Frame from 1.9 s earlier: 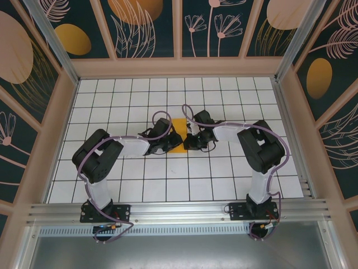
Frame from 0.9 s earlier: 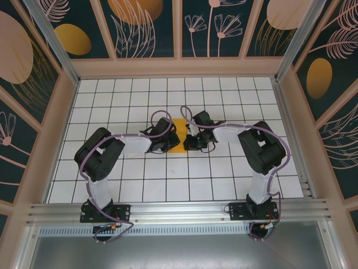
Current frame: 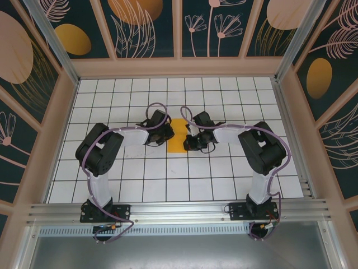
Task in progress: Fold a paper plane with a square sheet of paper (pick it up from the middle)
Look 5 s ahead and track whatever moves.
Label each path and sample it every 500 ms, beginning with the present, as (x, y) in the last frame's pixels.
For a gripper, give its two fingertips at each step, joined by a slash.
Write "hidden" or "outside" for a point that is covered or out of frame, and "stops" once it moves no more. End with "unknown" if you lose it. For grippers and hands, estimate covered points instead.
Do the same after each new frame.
robot's left gripper: (170, 134)/(171, 134) (167, 125)/(168, 124) (176, 135)/(177, 135) (176, 136)/(176, 136) (176, 136)/(176, 136) (176, 136)/(176, 136) (176, 137)/(176, 136) (176, 136)/(177, 135) (169, 134)/(176, 129) (170, 137)/(177, 132) (170, 138)/(177, 133)
robot's right gripper: (186, 149)/(186, 149) (186, 149)/(186, 149) (186, 149)/(186, 149) (187, 148)/(187, 148) (181, 142)/(182, 142) (181, 147)/(181, 147) (185, 151)/(185, 151) (190, 149)/(191, 149) (184, 130)/(189, 131) (187, 133)/(190, 133) (185, 133)/(187, 133)

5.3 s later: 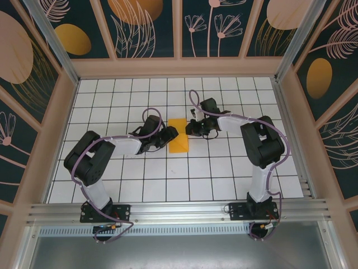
orange folded paper: (178, 136) (178, 135) (176, 132) (167, 118) (155, 107) (159, 106) (170, 111) (179, 116) (179, 123) stops
robot's left gripper: (170, 139)/(176, 134) (172, 139)/(177, 135) (176, 136)/(177, 135) (173, 129)/(173, 129) (159, 106)/(159, 106) (167, 111)/(167, 111) (176, 119)/(177, 119) (179, 125)/(185, 128) (183, 111)/(191, 111) (171, 121)/(175, 120) (171, 126)/(175, 125)
robot's right gripper: (186, 133)/(186, 133) (188, 133)/(189, 133) (188, 133)/(189, 133) (193, 125)/(201, 127) (214, 116)/(227, 121) (236, 116)/(250, 126) (240, 118)/(253, 129) (240, 120)/(252, 131) (230, 123)/(242, 133) (219, 125)/(231, 133) (218, 125)/(230, 133)

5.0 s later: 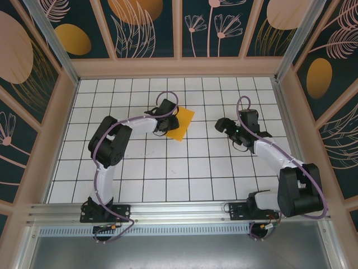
orange folded paper: (180, 124) (189, 136) (196, 142) (196, 141) stops
robot's left gripper: (171, 126)/(175, 125) (180, 138)/(184, 136) (188, 143)/(189, 142) (188, 142)/(191, 141) (188, 144)/(190, 143) (187, 146)/(188, 145) (188, 145)/(191, 144) (195, 128)/(198, 128) (191, 133)/(193, 132) stops
robot's right gripper: (218, 125)/(230, 133) (216, 126)/(227, 133) (201, 136)/(203, 137) (201, 141)/(202, 142) (199, 137)/(201, 138) (203, 134)/(210, 139) (200, 146)/(207, 151) (201, 147)/(208, 153) (201, 147)/(208, 152) (198, 149)/(205, 154) (197, 151)/(202, 155)

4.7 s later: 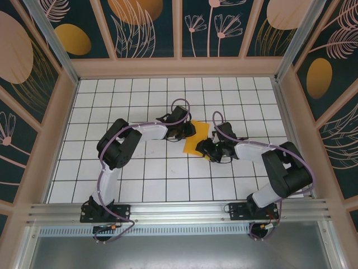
robot's right gripper: (197, 150)/(203, 155) (199, 149)/(203, 153) (202, 151)/(202, 151) (205, 154)/(205, 154) (200, 142)/(200, 142) (197, 140)/(197, 140) (196, 141)/(196, 141) stops

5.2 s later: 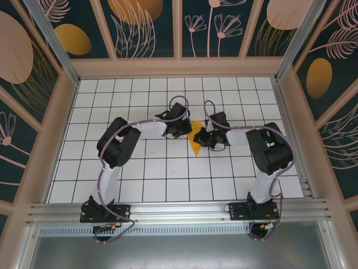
robot's left gripper: (188, 130)/(189, 130) (180, 130)/(183, 129) (177, 129)/(179, 128) (184, 134)/(185, 134) (192, 136)/(192, 136) (191, 137)/(191, 137) (190, 138)/(190, 138) (189, 138)/(189, 138) (190, 136)/(190, 136) (191, 137)/(191, 137) (191, 139)/(191, 139)

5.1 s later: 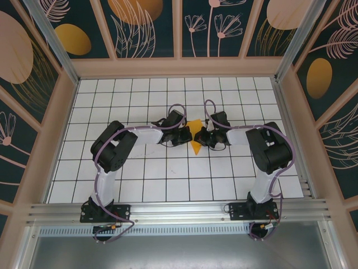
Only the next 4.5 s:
robot's right gripper: (194, 140)/(194, 140) (195, 139)/(195, 139) (197, 149)/(197, 149) (197, 152)/(197, 152) (197, 153)/(197, 153) (196, 154)/(196, 154) (196, 147)/(196, 147) (201, 140)/(201, 140) (200, 143)/(200, 143) (198, 143)/(198, 143)

